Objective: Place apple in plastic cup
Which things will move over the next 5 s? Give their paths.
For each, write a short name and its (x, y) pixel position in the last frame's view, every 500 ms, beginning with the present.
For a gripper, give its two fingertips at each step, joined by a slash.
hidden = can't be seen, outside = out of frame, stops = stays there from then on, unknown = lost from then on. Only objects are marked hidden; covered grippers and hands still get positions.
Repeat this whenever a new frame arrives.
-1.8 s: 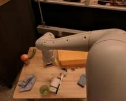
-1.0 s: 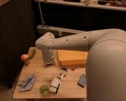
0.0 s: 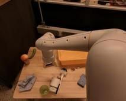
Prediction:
robot's right gripper: (44, 66)/(56, 65) (44, 66)/(56, 65) (44, 66)/(56, 65) (43, 64)/(55, 63) (33, 57)/(45, 56) (24, 52)/(37, 51) (21, 52)/(33, 50) (19, 55)/(31, 53) (17, 57)/(29, 54) (15, 58)/(27, 55) (16, 58)/(27, 55)

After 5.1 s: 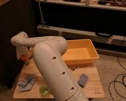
red-orange apple: (25, 58) (26, 57) (29, 55) (31, 54) (37, 59) (38, 62) (39, 68) (40, 76) (40, 83) (42, 84) (43, 84)
robot's right gripper: (17, 58)/(27, 55) (24, 56)/(26, 56) (25, 52)/(25, 51) (29, 51)/(30, 51) (38, 56)/(39, 56) (39, 61)/(40, 61) (39, 61)/(40, 61) (38, 67)/(39, 67) (40, 81)/(41, 81) (45, 80)/(46, 80) (43, 82)/(44, 82)

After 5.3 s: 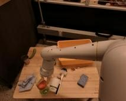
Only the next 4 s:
red-orange apple: (42, 85) (43, 85) (43, 86) (42, 87) (42, 89) (44, 89) (45, 88) (46, 89) (44, 90)
robot's right gripper: (43, 83)/(44, 82) (43, 83)/(44, 83) (43, 83)/(44, 83) (43, 85)/(44, 85) (43, 87)/(44, 87) (44, 87)/(46, 87) (39, 89)/(50, 86) stops

